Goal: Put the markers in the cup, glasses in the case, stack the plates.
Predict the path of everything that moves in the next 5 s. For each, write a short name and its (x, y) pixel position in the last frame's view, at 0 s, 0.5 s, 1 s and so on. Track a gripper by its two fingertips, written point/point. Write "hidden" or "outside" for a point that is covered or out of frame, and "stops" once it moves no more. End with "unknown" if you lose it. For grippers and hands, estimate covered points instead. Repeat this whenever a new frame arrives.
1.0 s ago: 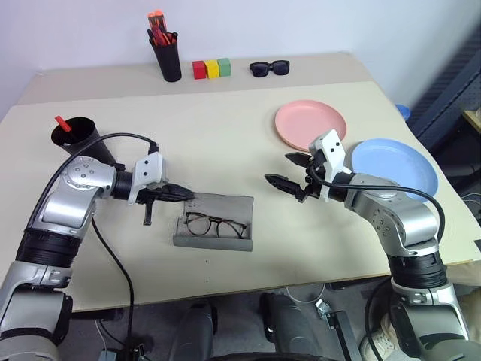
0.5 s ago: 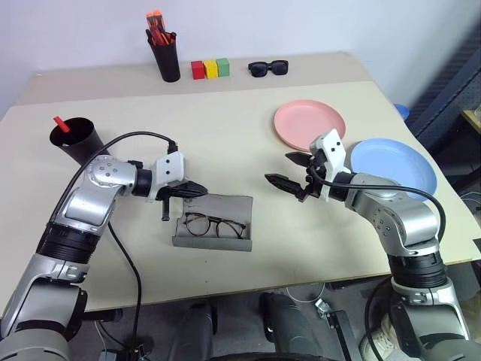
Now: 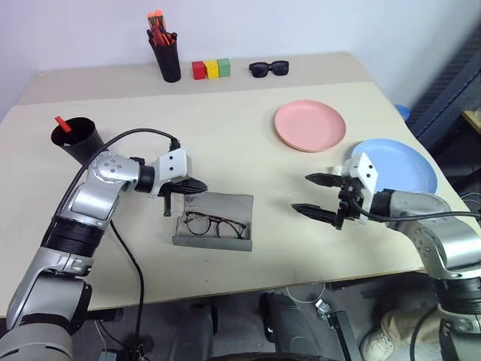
gray glasses case: (214, 222) (214, 222) (213, 232) stops
pink plate: (311, 126) (311, 126) (311, 126) (311, 126) (311, 126) (311, 126) (311, 126) (327, 118) (347, 110) (362, 136) (362, 136)
left gripper: (207, 187)/(207, 189) (203, 178)/(203, 180) (198, 209)/(197, 211) (202, 211)/(202, 214) (227, 164)/(231, 171) (244, 150)/(263, 176) (243, 147)/(265, 174) (241, 149)/(262, 173) (241, 150)/(263, 175) (244, 153)/(266, 177) (245, 153)/(266, 177)
right gripper: (304, 177)/(291, 205) (315, 173)/(307, 211) (316, 173)/(307, 210) (320, 169)/(307, 201) (344, 152)/(321, 175) (337, 142)/(315, 164) (319, 142)/(299, 159) (328, 137)/(314, 150) (343, 130)/(337, 136) (370, 154)/(365, 158) (379, 154)/(375, 159)

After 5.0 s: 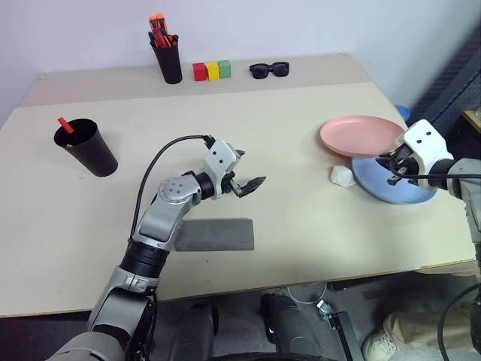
pink plate: (362, 136) (362, 136) (362, 136) (373, 134) (397, 144) (393, 168) (396, 171) stops
white crumpled ball: (343, 176) (343, 176) (343, 176) (343, 176) (343, 176) (343, 176) (343, 176) (343, 176) (345, 175) (353, 163) (404, 160)
left gripper: (245, 153)/(266, 177) (246, 154)/(267, 179) (241, 159)/(263, 183) (239, 161)/(261, 185) (241, 162)/(262, 186) (245, 161)/(266, 186) (244, 162)/(265, 186) (241, 161)/(263, 187) (234, 165)/(257, 189) (250, 174)/(269, 203) (271, 180)/(284, 215)
right gripper: (379, 154)/(375, 159) (362, 133)/(344, 161) (364, 143)/(349, 164) (362, 147)/(356, 154) (383, 158)/(379, 163) (377, 178)/(371, 190) (358, 153)/(343, 175) (340, 167)/(324, 183) (337, 169)/(334, 176) (340, 156)/(337, 162) (393, 155)/(389, 160)

